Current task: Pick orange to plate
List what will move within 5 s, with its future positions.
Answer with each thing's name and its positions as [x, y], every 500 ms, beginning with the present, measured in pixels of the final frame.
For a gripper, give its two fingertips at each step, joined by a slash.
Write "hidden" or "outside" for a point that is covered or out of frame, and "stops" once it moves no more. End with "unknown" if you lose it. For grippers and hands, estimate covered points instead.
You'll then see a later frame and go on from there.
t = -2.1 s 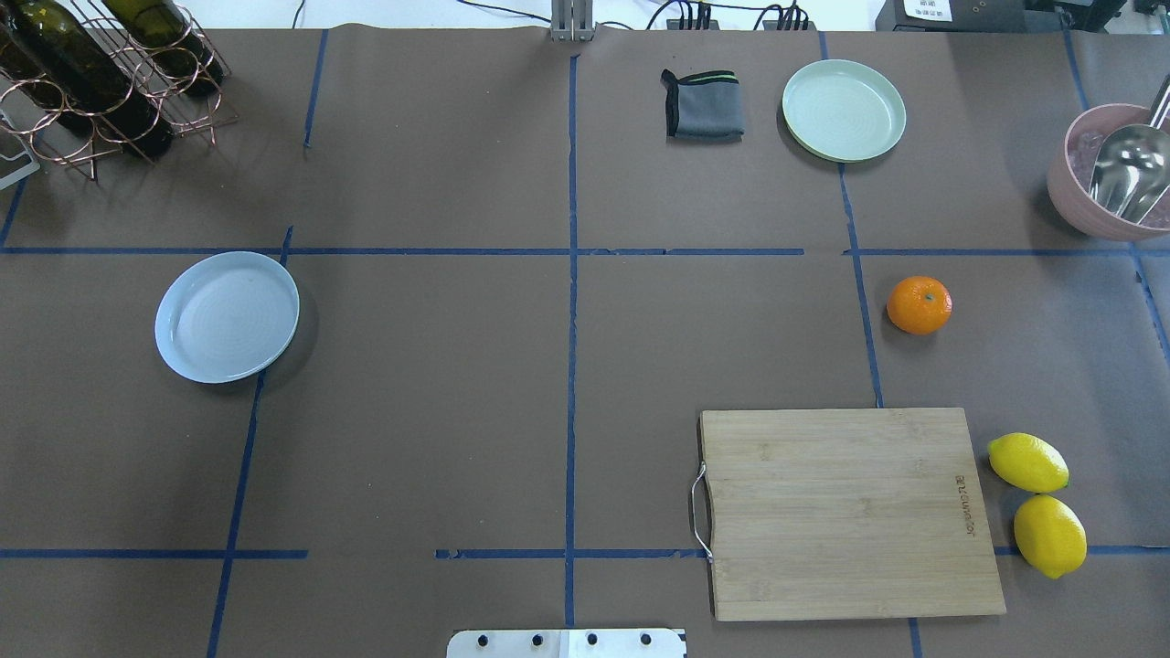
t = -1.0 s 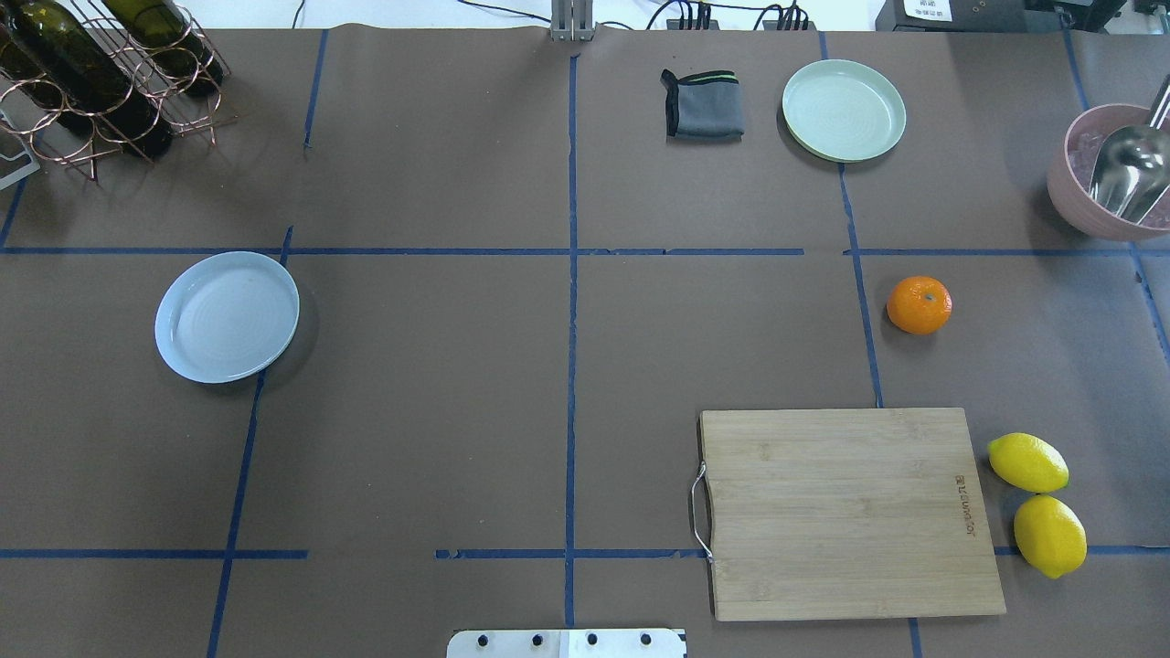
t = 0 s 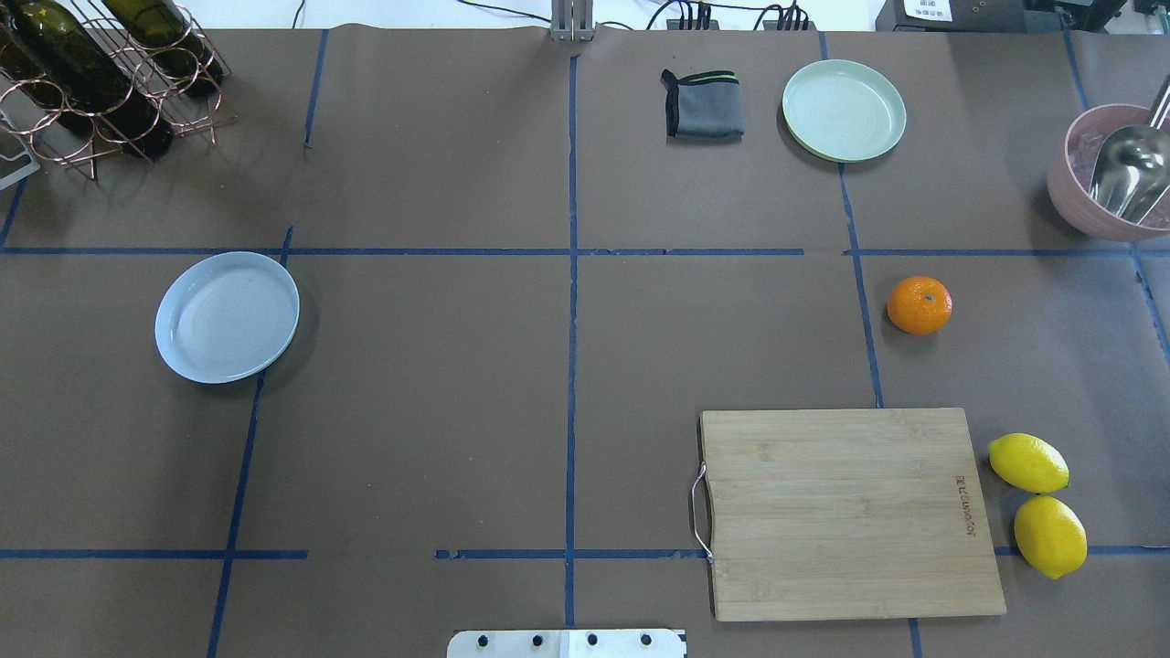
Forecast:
light blue plate: [227, 316] [227, 316] [227, 316] [227, 316] [229, 317] [250, 321] [372, 289] [476, 288] [548, 310] [567, 316] [567, 316]
robot's left gripper: outside [24, 249]/[80, 264] [117, 300]/[147, 302] [158, 322]/[186, 321] [159, 324]/[183, 323] [188, 317]/[189, 317] [298, 277]/[299, 277] [449, 296]/[451, 296] [497, 314]/[500, 314] [488, 317]/[517, 314] [376, 251]/[444, 263]

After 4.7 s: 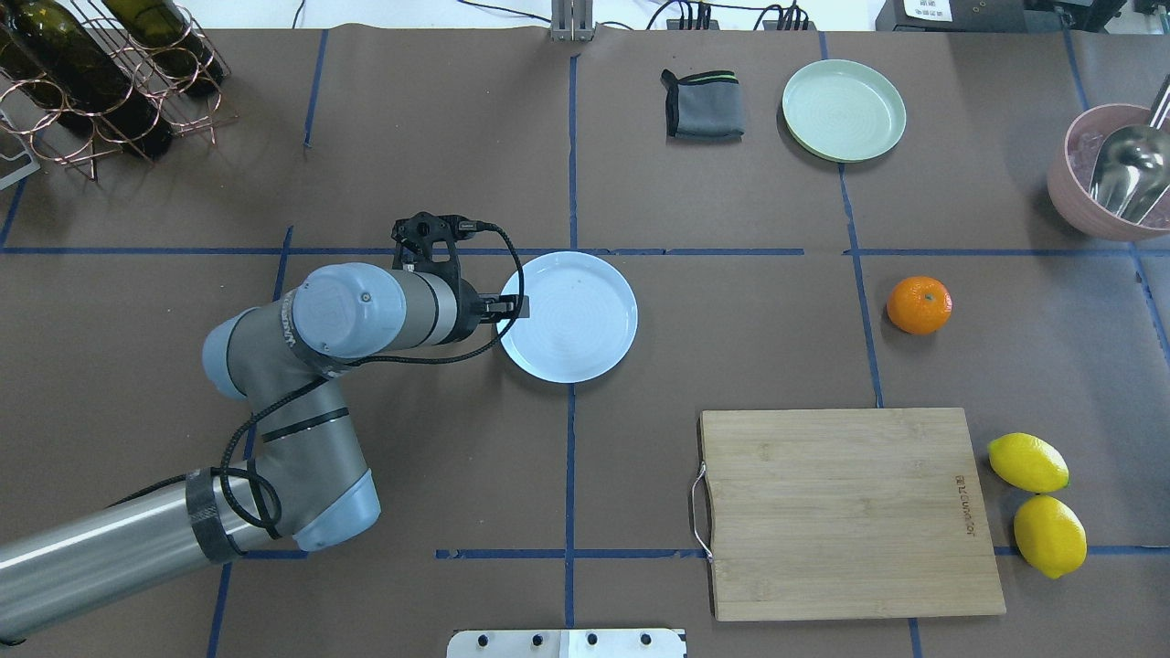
robot's left gripper: [468, 307]/[514, 306] [288, 204]/[359, 225] outside/[21, 175] outside outside stops
robot's right gripper: outside outside [1120, 206]/outside [1024, 203]/[1088, 186] [952, 254]/[1018, 237] [892, 288]/[955, 275] [885, 299]/[947, 285] [885, 302]/[948, 287] [890, 290]/[953, 276] [895, 286]/[959, 272] [888, 296]/[951, 282]

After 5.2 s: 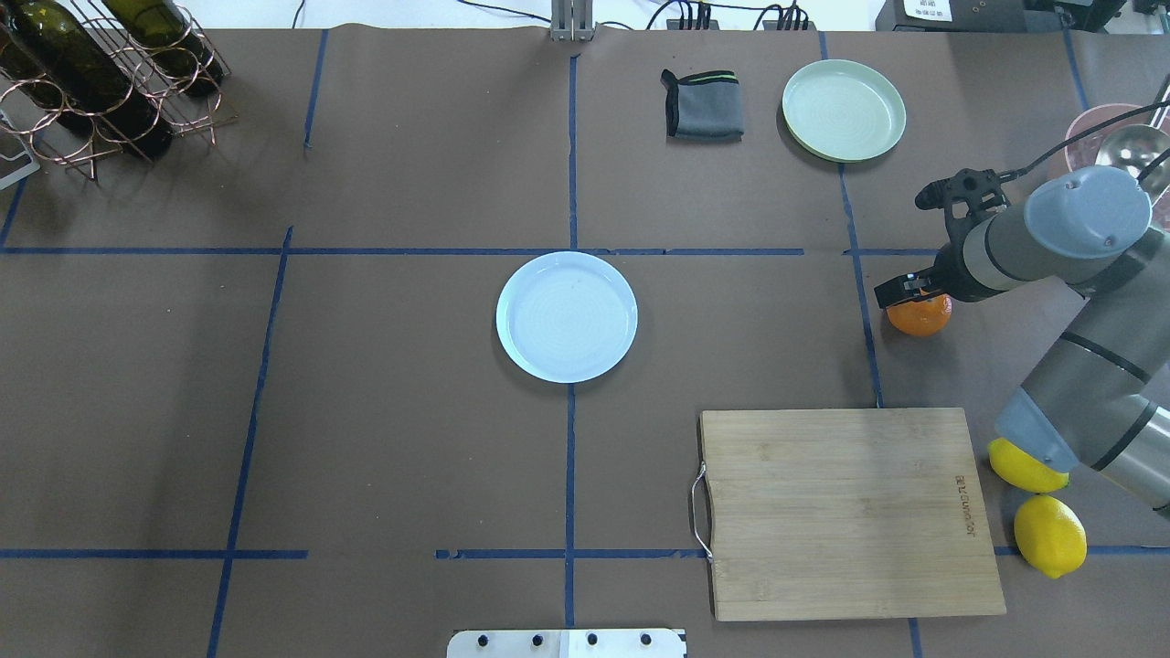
orange: [920, 307] [917, 307] [842, 292] [724, 268] [633, 276] [570, 315] stops
robot's right gripper: [884, 303]/[946, 287] [882, 313]/[942, 297] [864, 303]/[915, 289] [696, 266]/[753, 263] [558, 285]/[615, 289] [547, 312]/[601, 316] [547, 316]/[609, 320] [545, 290]/[612, 293] [642, 206]/[713, 203] [883, 166]/[953, 145] [1142, 205]/outside

